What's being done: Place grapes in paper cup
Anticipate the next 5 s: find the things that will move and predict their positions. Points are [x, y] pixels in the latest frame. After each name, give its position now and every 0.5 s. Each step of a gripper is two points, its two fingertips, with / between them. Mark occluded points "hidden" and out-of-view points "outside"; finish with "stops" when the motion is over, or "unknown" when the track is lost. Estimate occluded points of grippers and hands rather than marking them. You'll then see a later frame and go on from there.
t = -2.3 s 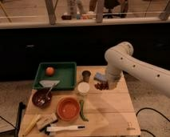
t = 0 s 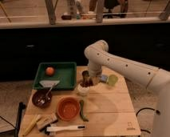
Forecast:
robot's right gripper: [93, 84]/[93, 83] [92, 84]/[91, 83] [91, 84]/[90, 83] [90, 83]/[89, 82] stops

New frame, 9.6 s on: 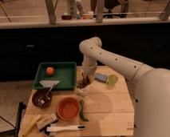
bunch of red grapes: [84, 83] [83, 83] [93, 84] [95, 85] stops
white paper cup: [83, 89] [83, 89] [91, 90] [93, 90] stops
robot's right gripper: [92, 85]/[85, 81] [95, 87]/[80, 78] [95, 87]/[80, 78] [96, 87]/[81, 78] stops

